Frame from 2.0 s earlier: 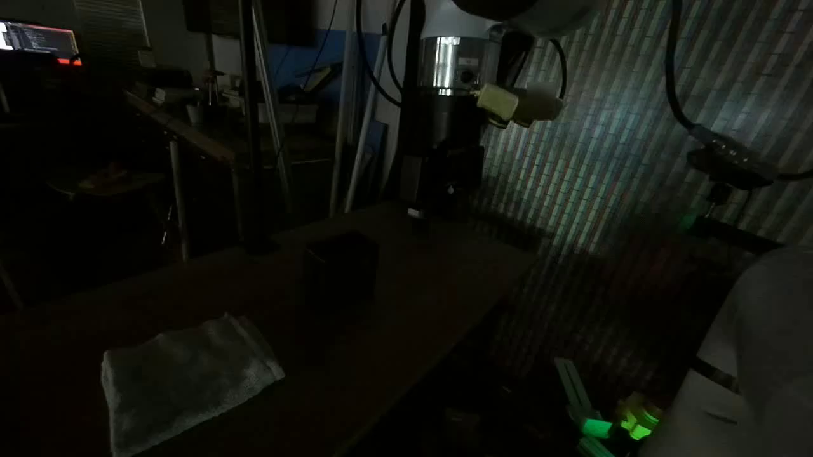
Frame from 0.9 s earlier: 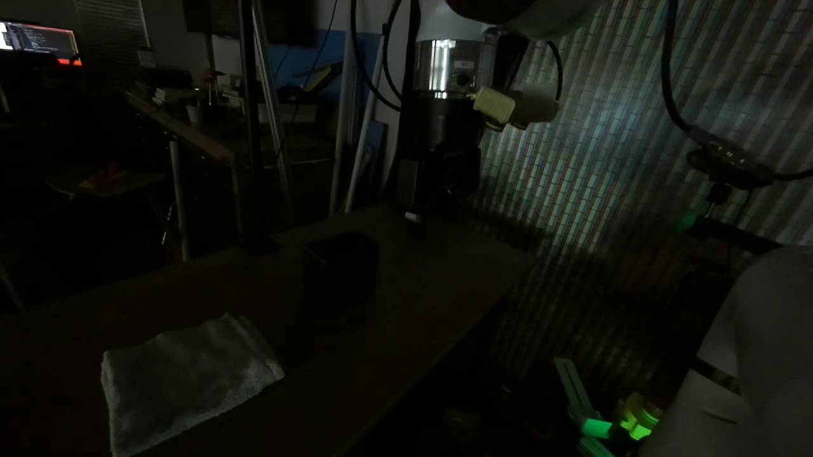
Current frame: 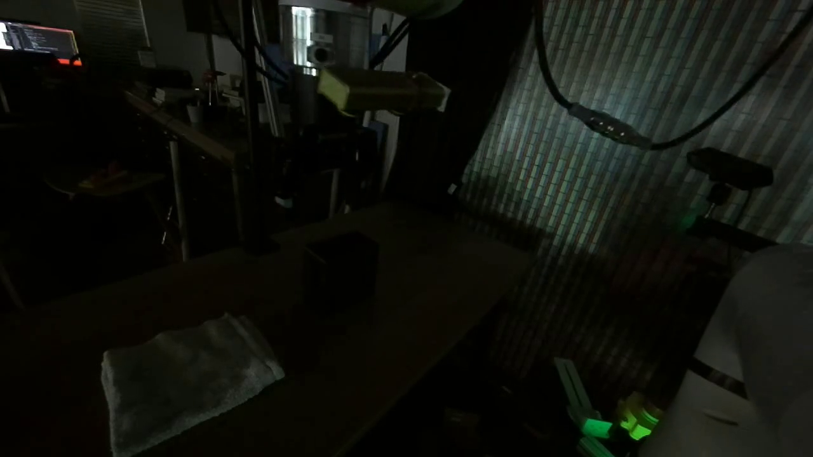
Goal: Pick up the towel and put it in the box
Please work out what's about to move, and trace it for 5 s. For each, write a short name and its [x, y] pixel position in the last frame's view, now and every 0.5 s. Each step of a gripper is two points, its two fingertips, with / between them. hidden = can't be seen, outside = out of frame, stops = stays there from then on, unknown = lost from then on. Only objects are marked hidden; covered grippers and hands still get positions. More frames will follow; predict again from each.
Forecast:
white towel: [185, 380] [185, 380] [185, 380] [185, 380] [185, 380] [184, 384] [181, 389] [177, 392] [178, 378] [184, 350] [190, 322]
gripper: [350, 204]/[296, 221] [282, 198]/[222, 214] [242, 230]/[182, 249] [204, 281]/[141, 309] [197, 336]/[141, 376] [214, 349]/[167, 389] [196, 375]/[166, 404] [176, 396]/[171, 400] [171, 384]/[165, 390] [168, 356]/[162, 360] [182, 314]/[176, 318]

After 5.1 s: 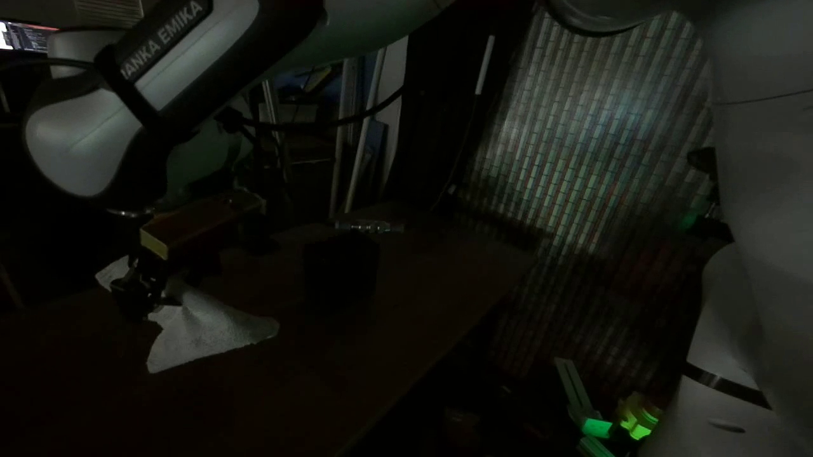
white towel: [191, 319] [245, 269] [302, 227] [352, 206] [348, 213] [330, 228] [328, 240] [329, 249] stops
gripper: [189, 306]/[183, 310] [241, 251]/[235, 254] [301, 209]/[296, 211] [359, 194]/[355, 195] [347, 202]/[343, 203] [331, 219]/[327, 219] [331, 235]/[327, 235] [330, 253]/[326, 253] [325, 260]/[321, 261] [326, 261]/[319, 262] [342, 249]/[315, 251]

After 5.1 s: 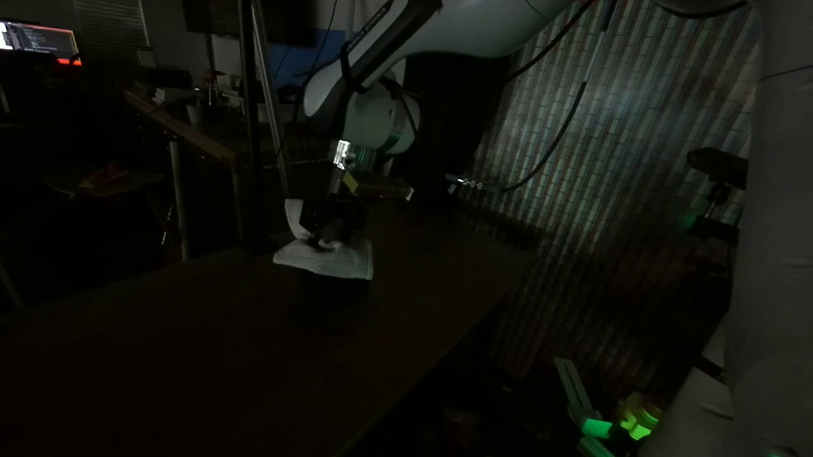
gripper: [343, 246]/[314, 248] [343, 230]/[309, 233] [334, 222]/[310, 227] [324, 223]/[319, 224] [318, 227]/[314, 229] [333, 233]/[329, 235] [335, 243]/[331, 245] [342, 262]/[339, 264] [341, 273]/[338, 275] [339, 274]/[336, 276] [341, 258]/[337, 260]

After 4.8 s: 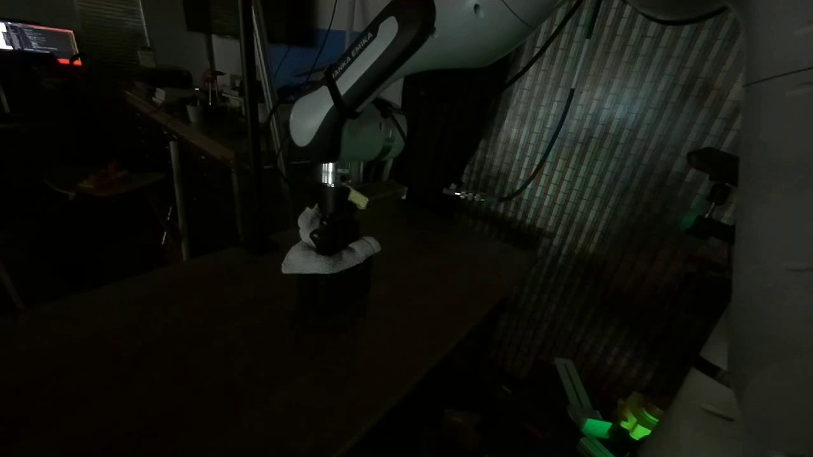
gripper: [339, 268]/[336, 270] [346, 238]/[343, 239] [356, 203]/[353, 205] [349, 184]/[346, 186] [329, 196]/[326, 197] [319, 208]/[316, 210] [315, 226]/[312, 228] [318, 238]/[314, 240] [324, 241]/[320, 243] [335, 244]/[331, 246] [338, 256]/[335, 259]

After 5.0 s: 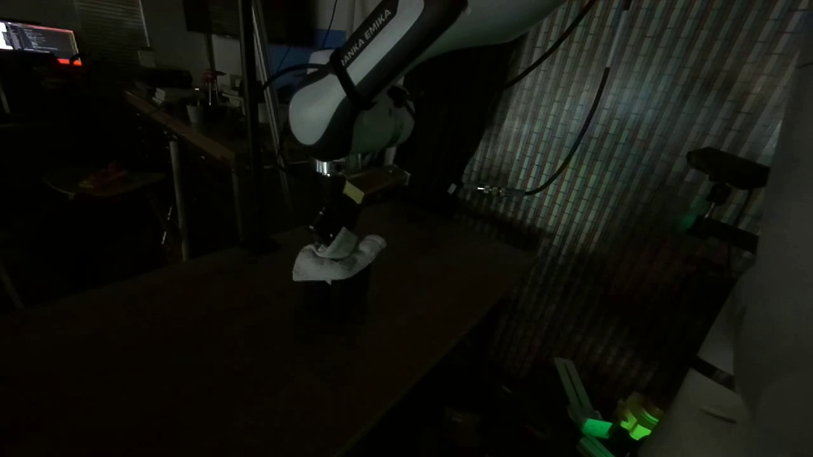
white towel: [337, 259] [332, 265] [318, 275] [307, 281] stops
black perforated box: [335, 282] [333, 284] [324, 294] [316, 300] stops
gripper: [338, 256]/[335, 259] [334, 269]/[330, 271] [320, 290]/[316, 292] [311, 302]/[307, 305] [312, 286]/[308, 288] [319, 248]/[315, 250] [319, 246]/[315, 248] [323, 251]/[319, 253] [326, 251]/[322, 254] [321, 265]/[316, 268] [315, 294]/[310, 297]

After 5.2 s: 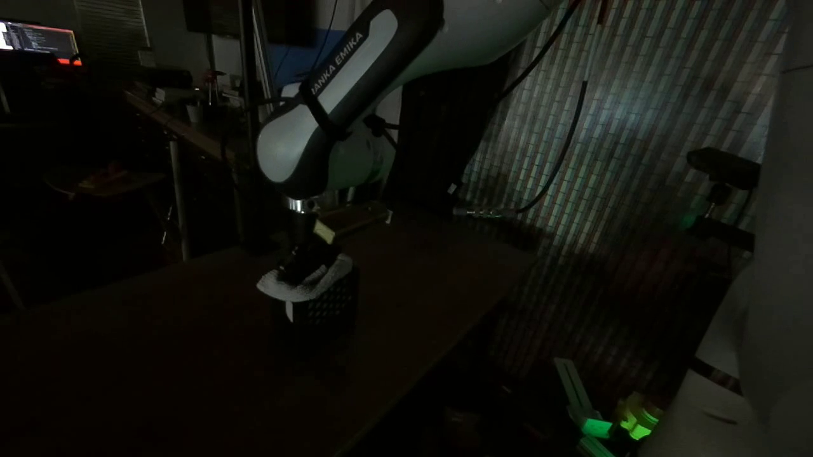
gripper: [315, 298]/[311, 301] [313, 307]/[308, 309] [311, 310]/[307, 312] [311, 289]/[307, 291] [316, 256]/[312, 258] [285, 254]/[281, 257] [256, 265]/[251, 270] [255, 278]/[251, 282] [263, 261]/[245, 282] [275, 251]/[253, 280] [285, 258]/[266, 283]

